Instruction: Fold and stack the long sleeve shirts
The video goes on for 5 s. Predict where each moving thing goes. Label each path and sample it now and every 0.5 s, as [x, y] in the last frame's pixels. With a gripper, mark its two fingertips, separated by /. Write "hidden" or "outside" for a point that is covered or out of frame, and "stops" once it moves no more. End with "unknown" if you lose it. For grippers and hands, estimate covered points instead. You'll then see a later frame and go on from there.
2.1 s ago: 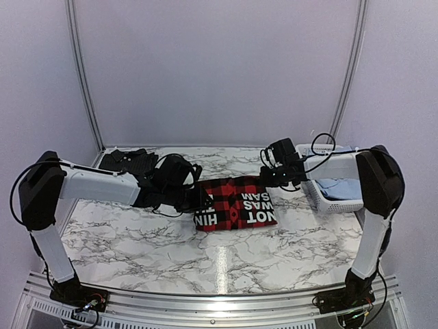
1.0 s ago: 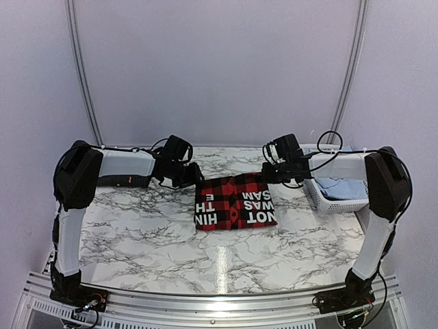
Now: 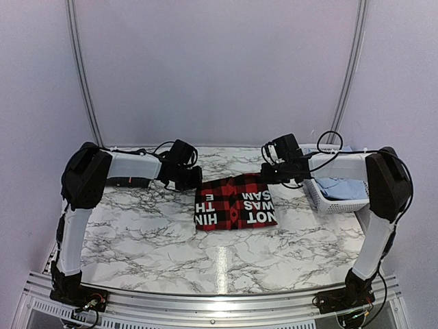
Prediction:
robot's left gripper: [201, 184]/[201, 184] [206, 171]/[206, 171] [206, 177]/[207, 177] [193, 171]/[206, 169] [190, 190]/[201, 187] [194, 197]/[205, 195] [196, 199]/[207, 196] [198, 206]/[210, 202] [199, 203]/[208, 200] [199, 201]/[210, 198] [202, 205]/[211, 203]
robot's right gripper: [262, 177]/[262, 177] [267, 173]/[267, 173] [272, 189]/[272, 189] [267, 180]/[281, 179] [243, 181]/[259, 179] [248, 183]/[264, 180] [240, 208]/[257, 203] [243, 211]/[261, 207] [243, 202]/[261, 197] [220, 204]/[230, 201] [219, 206]/[230, 202]

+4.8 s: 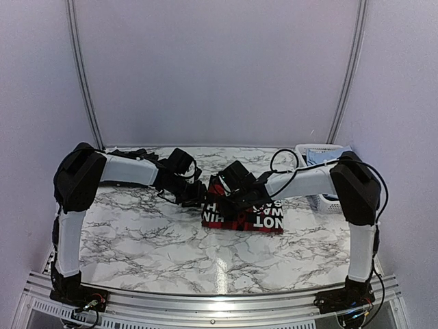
red and black plaid shirt: [242, 205] [242, 206] [227, 210] [201, 210] [195, 209] [189, 207] [178, 203] [166, 195] [158, 186] [155, 182] [151, 176]
robot's left gripper: [200, 205]/[211, 202] [210, 207]/[210, 207] [192, 211]/[192, 211] [164, 208]/[164, 208] [159, 203]/[159, 203] [155, 197]/[155, 197] [151, 187]/[151, 187] [142, 175]/[142, 175] [143, 157]/[143, 157] [138, 156]/[138, 156] [136, 153]/[136, 153]
robot's right gripper: [218, 209]/[229, 206] [239, 198]/[252, 196] [254, 218]/[264, 216] [235, 218]/[245, 215] [228, 215]/[233, 214] [228, 216]/[234, 214] [217, 214]/[221, 212] [197, 213]/[201, 212] [180, 210]/[184, 209] [190, 211]/[196, 210] [213, 196]/[218, 195]

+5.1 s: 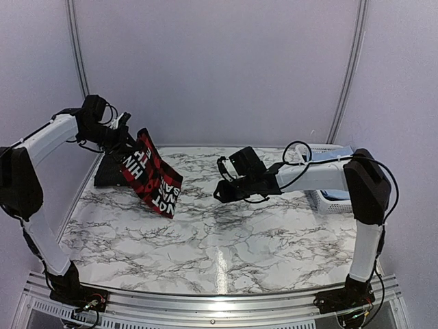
red and black plaid shirt: [151, 175] [215, 194] [216, 194] [216, 194] [216, 193] [212, 186] [218, 204] stops
robot's left gripper: [140, 150]/[140, 150] [246, 182]/[256, 180] [210, 160]/[225, 154] [185, 189]/[199, 184] [195, 197]/[202, 196] [194, 181]/[196, 180] [179, 189]/[195, 188] [175, 192]/[188, 190] [175, 198]/[184, 195] [180, 197]/[184, 196] [182, 197]/[184, 197]
robot's right gripper: [215, 195]/[221, 194] [253, 172]/[262, 172] [247, 196]/[262, 196] [240, 193]/[255, 194] [237, 195]/[247, 194] [232, 186]/[232, 186] [259, 208]/[271, 207] [253, 191]/[263, 190] [242, 187]/[252, 185] [243, 183]/[252, 182] [245, 188]/[252, 187]

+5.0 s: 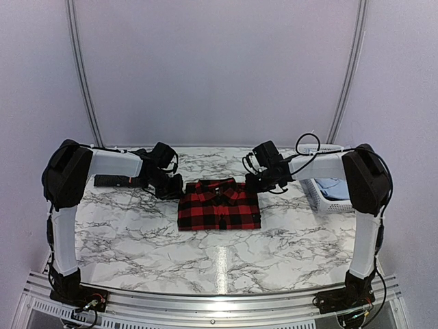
black pinstriped shirt: [126, 169] [126, 169] [126, 169] [126, 169] [126, 169] [126, 169] [126, 169] [126, 169] [126, 169] [127, 170] [132, 182]
robot's left gripper: [182, 197]/[184, 197] [183, 197]/[184, 197] [186, 195]/[186, 195] [191, 187]/[191, 187] [196, 180]/[196, 180] [196, 184]/[198, 184] [175, 172]/[188, 169] [140, 176]/[152, 174] [140, 188]/[150, 185] [143, 187]/[146, 186] [143, 208]/[143, 208]
robot's right gripper: [245, 188]/[252, 187] [246, 192]/[252, 191] [246, 192]/[246, 192] [250, 182]/[250, 182] [259, 188]/[259, 188] [264, 199]/[264, 199] [253, 190]/[269, 187] [215, 200]/[234, 195] [221, 212]/[239, 205] [227, 205]/[246, 199] [238, 205]/[257, 200]

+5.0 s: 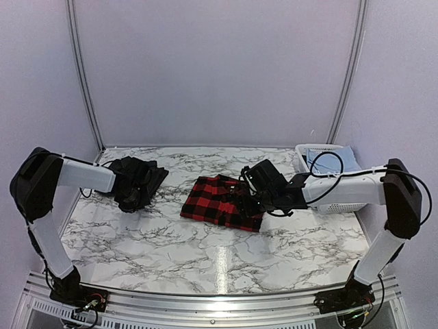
red and black plaid shirt: [224, 203] [224, 203] [224, 203] [224, 203] [229, 202] [237, 201] [237, 201] [234, 200] [213, 186] [161, 187] [147, 202]
black pinstriped shirt: [131, 180] [150, 208] stops
robot's left gripper: [142, 206]/[142, 206] [175, 234]/[175, 234] [180, 241]/[193, 239] [182, 218]/[196, 217] [182, 205]/[197, 204] [194, 206]/[208, 204] [201, 206]/[208, 204] [209, 203]/[209, 203] [196, 172]/[196, 172] [137, 173]/[137, 173] [119, 190]/[119, 190]
robot's right gripper: [238, 206]/[257, 201] [254, 204]/[273, 200] [253, 201]/[272, 200] [255, 214]/[266, 216] [266, 209]/[266, 209] [269, 208]/[269, 208] [271, 207]/[271, 207] [263, 202]/[263, 202] [241, 183]/[241, 183] [186, 188]/[186, 188] [174, 202]/[175, 202]

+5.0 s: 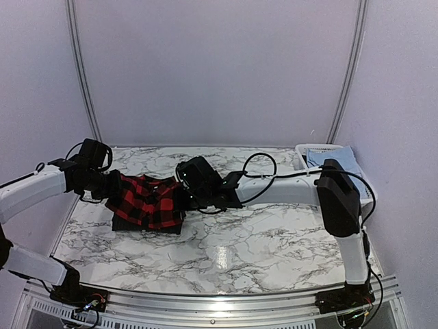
red and black plaid shirt: [146, 202] [149, 204] [150, 206] [150, 206] [150, 206] [137, 210] [112, 219] [95, 226] stops
black pinstriped shirt: [150, 208] [150, 208] [150, 208] [150, 208] [150, 208] [138, 212] [113, 221] [97, 227] stops
robot's left gripper: [120, 189]/[120, 189] [105, 203]/[121, 198] [122, 184]/[146, 177] [178, 188]/[205, 187] [191, 196]/[216, 195] [175, 198]/[198, 193] [149, 209]/[173, 203] [132, 218]/[156, 212] [130, 217]/[155, 212] [141, 188]/[166, 184] [156, 157]/[180, 154]
robot's right gripper: [175, 202]/[175, 202] [183, 207]/[202, 206] [215, 169]/[245, 167] [246, 157]/[276, 157] [259, 161]/[288, 162] [255, 166]/[283, 165] [250, 173]/[278, 171] [249, 174]/[277, 172] [249, 175]/[277, 172] [251, 174]/[278, 171] [258, 152]/[287, 153]

